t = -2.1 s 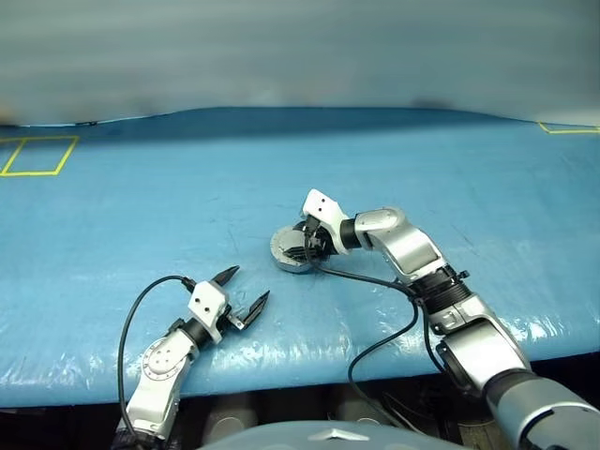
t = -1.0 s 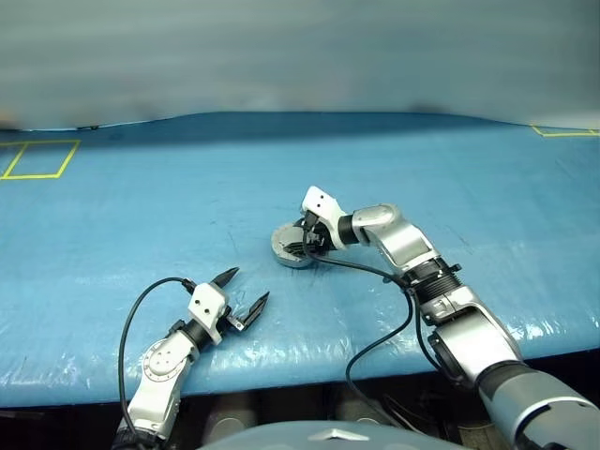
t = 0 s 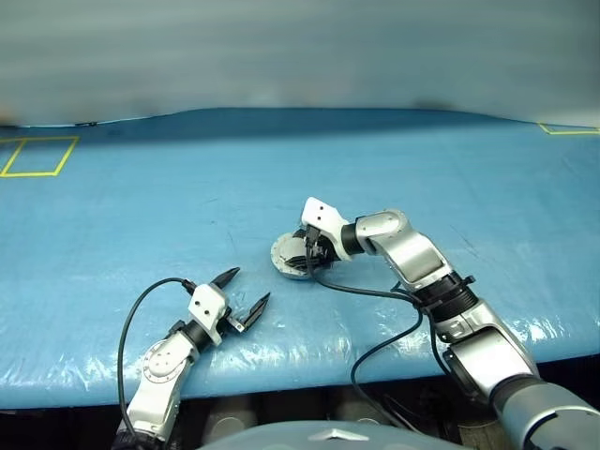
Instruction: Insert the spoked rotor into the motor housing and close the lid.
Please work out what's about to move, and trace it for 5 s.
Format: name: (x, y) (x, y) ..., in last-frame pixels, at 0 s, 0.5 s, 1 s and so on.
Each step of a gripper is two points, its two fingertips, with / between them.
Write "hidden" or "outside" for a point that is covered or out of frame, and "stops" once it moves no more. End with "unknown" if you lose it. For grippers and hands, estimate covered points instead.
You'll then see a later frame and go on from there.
left gripper: (240, 267)/(270, 292) (240, 266)/(270, 292) (240, 266)/(271, 291) (239, 266)/(270, 291) (240, 266)/(271, 290) (240, 266)/(271, 290) (238, 267)/(269, 291) (255, 260)/(275, 277) (266, 258)/(275, 266) (276, 256)/(278, 259) (276, 253)/(279, 256)
right gripper: (284, 262)/(292, 236) (283, 265)/(288, 238) (279, 268)/(284, 241) (279, 269)/(280, 239) (280, 271)/(279, 240) (280, 271)/(278, 241) (279, 268)/(277, 239) (278, 267)/(275, 238) (278, 264)/(277, 235) (278, 262)/(277, 233) (279, 260)/(279, 230)

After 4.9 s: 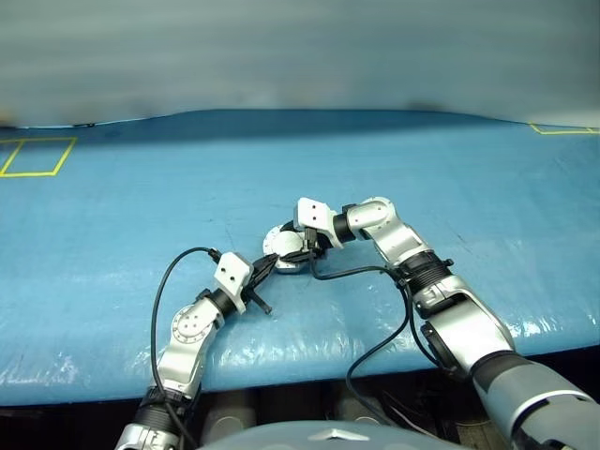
round silver lid: (287, 246) (291, 247) (293, 247) (295, 247) (295, 246) (292, 245) (281, 223) (298, 187) (273, 211) (259, 224) (256, 218)
round silver motor housing: (288, 252) (292, 253) (295, 253) (296, 252) (296, 252) (294, 250) (283, 230) (299, 193) (274, 217) (260, 229) (257, 223)
left gripper: (277, 253)/(279, 256) (275, 251)/(277, 254) (277, 250)/(278, 253) (278, 249)/(279, 252) (278, 250)/(279, 252) (277, 250)/(278, 253) (261, 246)/(263, 249) (264, 232)/(262, 242) (273, 226)/(269, 241) (270, 213)/(267, 229) (259, 208)/(258, 221)
right gripper: (279, 259)/(279, 231) (277, 265)/(277, 228) (284, 236)/(297, 210) (298, 231)/(307, 236) (301, 241)/(310, 250) (307, 239)/(311, 247) (299, 218)/(304, 230) (319, 187)/(320, 201) (294, 209)/(298, 224) (283, 221)/(286, 233) (292, 213)/(296, 228)

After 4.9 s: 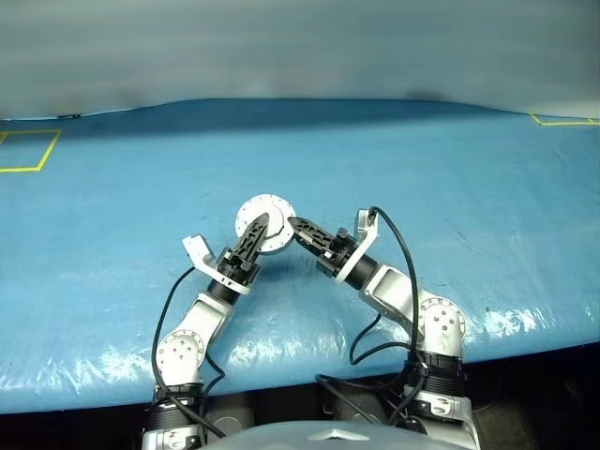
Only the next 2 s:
round silver lid: (265, 222) (221, 201) (163, 213) (137, 228) (139, 228)
round silver motor housing: (266, 227) (222, 205) (164, 217) (140, 235) (144, 234)
left gripper: (268, 213)/(266, 226) (221, 191)/(223, 203) (161, 201)/(169, 213) (86, 226)/(111, 239) (67, 187)/(114, 173)
right gripper: (288, 217)/(292, 233) (310, 193)/(315, 208) (324, 185)/(328, 200) (327, 189)/(330, 204) (346, 178)/(370, 183)

